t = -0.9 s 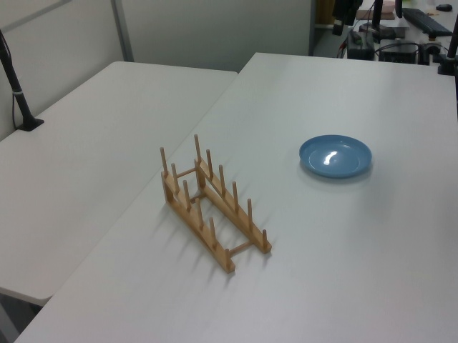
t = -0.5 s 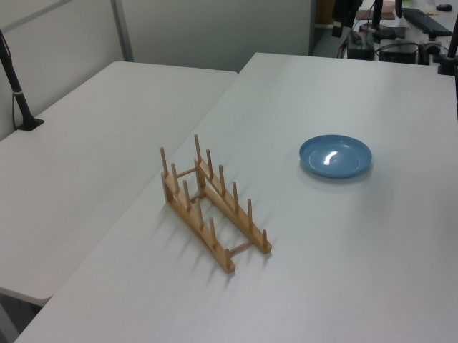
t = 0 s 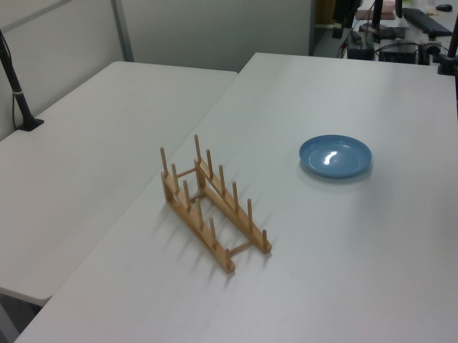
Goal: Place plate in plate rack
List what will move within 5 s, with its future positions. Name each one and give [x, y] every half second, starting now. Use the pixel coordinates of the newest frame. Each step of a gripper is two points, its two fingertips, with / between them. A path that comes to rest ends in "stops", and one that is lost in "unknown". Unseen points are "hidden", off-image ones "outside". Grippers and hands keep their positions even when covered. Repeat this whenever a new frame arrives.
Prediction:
blue plate: [336, 156] [336, 156] [336, 156] [336, 156] [336, 156] [331, 156] [309, 149] [285, 119] [266, 91] [247, 87] [231, 106]
gripper: [347, 28]/[337, 38] [356, 48]/[354, 62] [348, 92]/[345, 107] [344, 109]/[338, 123] [340, 129]/[330, 143] [335, 141]/[330, 148] [324, 136]/[323, 137] [303, 99]/[302, 100] [280, 60]/[279, 61] [262, 49]/[261, 50] [246, 60]/[246, 62]

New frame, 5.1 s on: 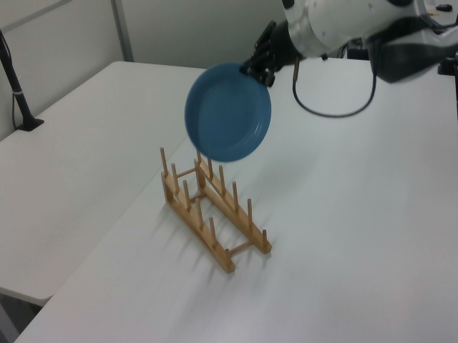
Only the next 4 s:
blue plate: [228, 112] [223, 152] [223, 166] [230, 186] [227, 192] [223, 196] stops
gripper: [245, 66]/[244, 68] [239, 105]/[238, 107] [237, 120]/[237, 123] [238, 134]/[237, 142] [241, 121]/[236, 152] [256, 90]/[244, 120] [303, 57]/[280, 77] [345, 36]/[319, 45] [352, 25]/[332, 35]

